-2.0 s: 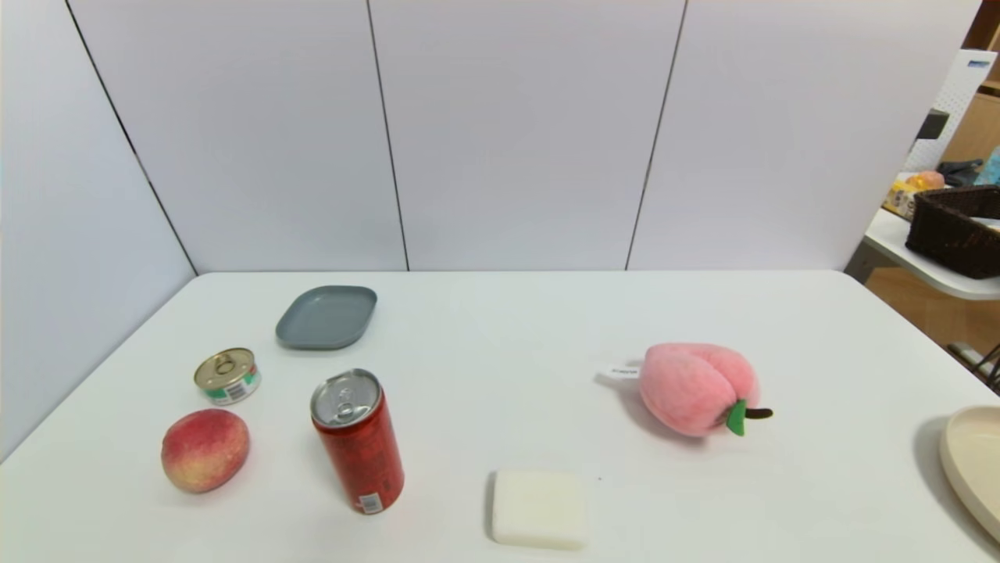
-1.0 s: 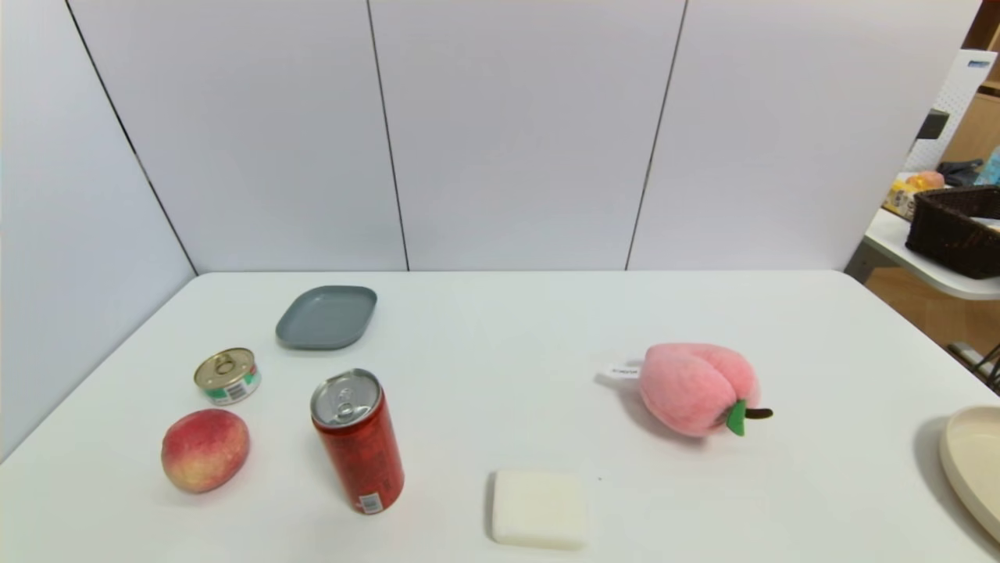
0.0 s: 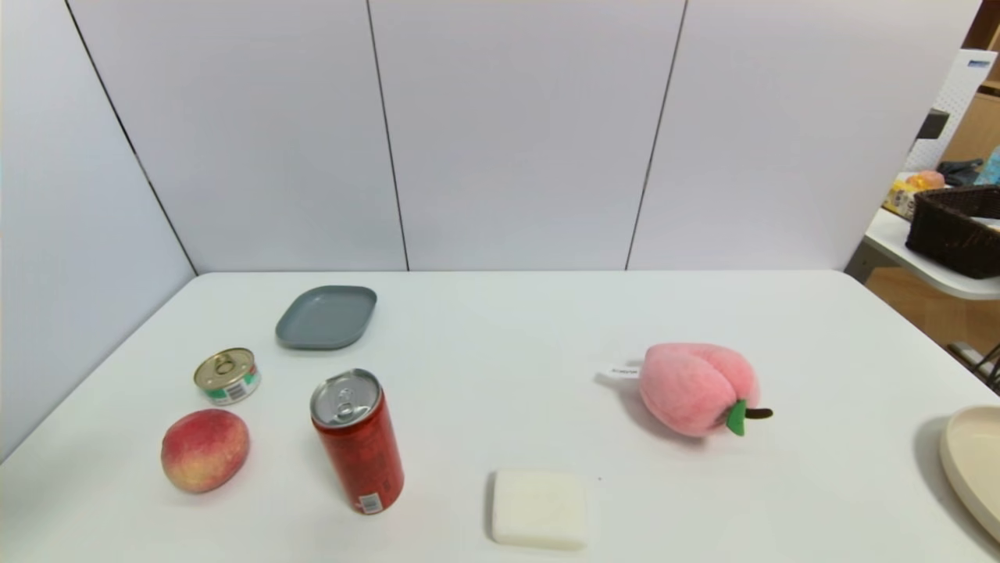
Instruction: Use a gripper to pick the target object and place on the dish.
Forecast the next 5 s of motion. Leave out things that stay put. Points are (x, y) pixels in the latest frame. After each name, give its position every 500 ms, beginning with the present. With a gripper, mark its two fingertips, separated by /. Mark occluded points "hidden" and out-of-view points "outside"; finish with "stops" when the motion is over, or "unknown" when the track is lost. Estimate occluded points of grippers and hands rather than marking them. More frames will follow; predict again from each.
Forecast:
black robot gripper: outside outside outside (164, 375)/(53, 371) (189, 407)/(86, 400) (206, 418)/(105, 410) (224, 429)/(125, 420) (239, 439)/(142, 430) (247, 447)/(149, 438) (254, 451)/(156, 441) (256, 450)/(160, 439)

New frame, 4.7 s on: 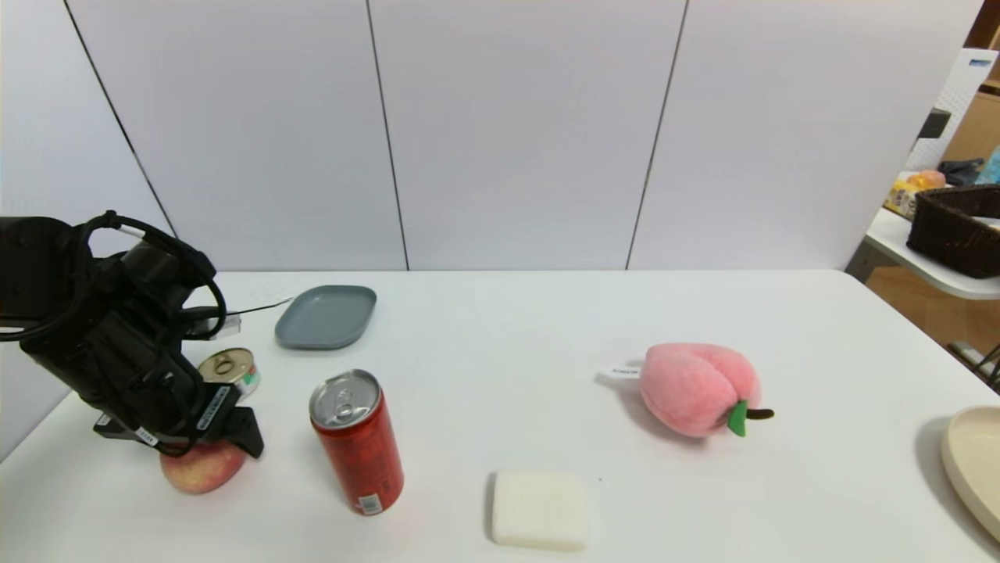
red-yellow peach: (205, 450) (203, 447) (201, 444) (203, 431) (230, 360) (283, 256) (314, 249) (332, 283) (331, 296) stops
black robot gripper: (258, 452)/(159, 441) (254, 448)/(161, 438) (251, 444)/(162, 434) (251, 431)/(166, 422) (275, 360)/(195, 353) (318, 255)/(255, 252) (344, 246)/(289, 242) (360, 278)/(309, 277) (359, 291)/(308, 289) (354, 291)/(301, 289) (352, 294)/(299, 293)

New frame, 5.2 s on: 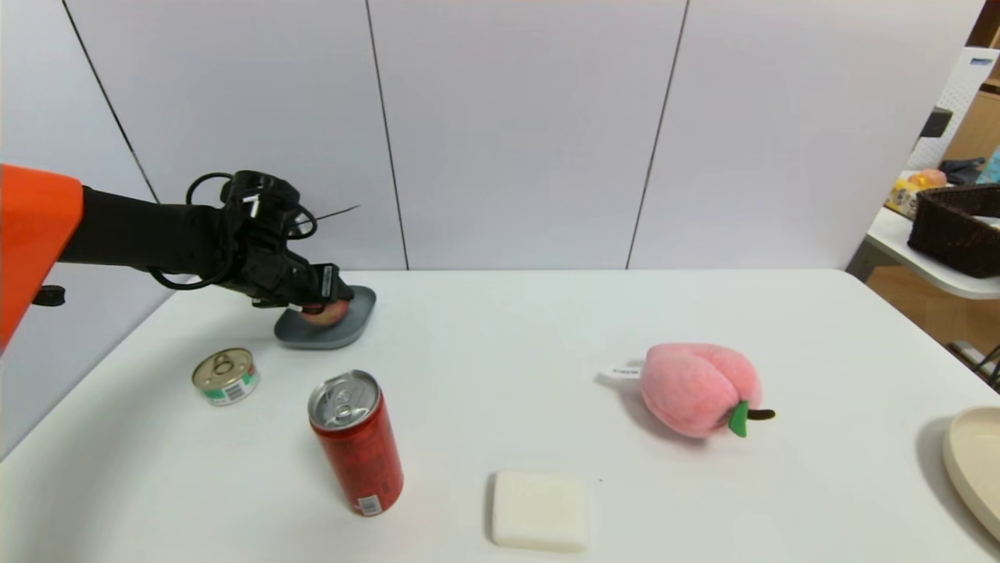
black robot gripper: (353, 297)/(300, 296) (355, 300)/(301, 297) (357, 297)/(297, 292) (352, 272)/(289, 269) (315, 188)/(242, 188) (232, 155)/(146, 161) (145, 253)/(36, 249) (87, 423)/(0, 424) (58, 524)/(0, 527) outside outside

